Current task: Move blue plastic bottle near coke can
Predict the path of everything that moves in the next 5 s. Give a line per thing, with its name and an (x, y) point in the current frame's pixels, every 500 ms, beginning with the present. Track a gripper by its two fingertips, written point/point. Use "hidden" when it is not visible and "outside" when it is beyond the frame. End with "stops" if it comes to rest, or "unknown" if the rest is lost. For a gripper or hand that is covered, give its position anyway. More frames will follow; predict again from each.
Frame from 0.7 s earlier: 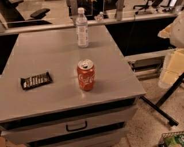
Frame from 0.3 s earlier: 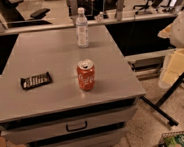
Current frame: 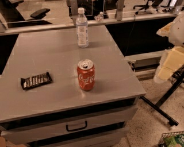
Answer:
clear plastic bottle with blue label: (82, 29) (82, 29) (82, 29) (82, 29) (82, 29) (82, 29) (82, 29) (82, 29) (82, 28) (84, 26) (97, 25)
robot gripper with yellow fingers: (157, 81)/(157, 33) (139, 75)/(147, 38) (128, 69)/(141, 37) (120, 63)/(136, 33) (113, 56)/(132, 30) (103, 52)/(124, 30) (93, 48)/(112, 28) (82, 44)/(100, 25) (76, 37)/(89, 23) (76, 30)/(84, 22) (90, 30)/(97, 21)

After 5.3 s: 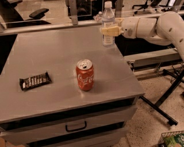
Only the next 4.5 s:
clear plastic bottle with blue label: (108, 26) (117, 32) (117, 38) (116, 45) (113, 51) (109, 57) (107, 59) stops
robot gripper with yellow fingers: (101, 30)/(108, 22) (110, 37)/(118, 27) (110, 45)/(119, 32) (108, 51)/(118, 38) (105, 57)/(114, 44) (100, 62)/(110, 50) (98, 73)/(110, 48) (101, 80)/(115, 43) (108, 76)/(123, 41) (120, 71)/(139, 34)

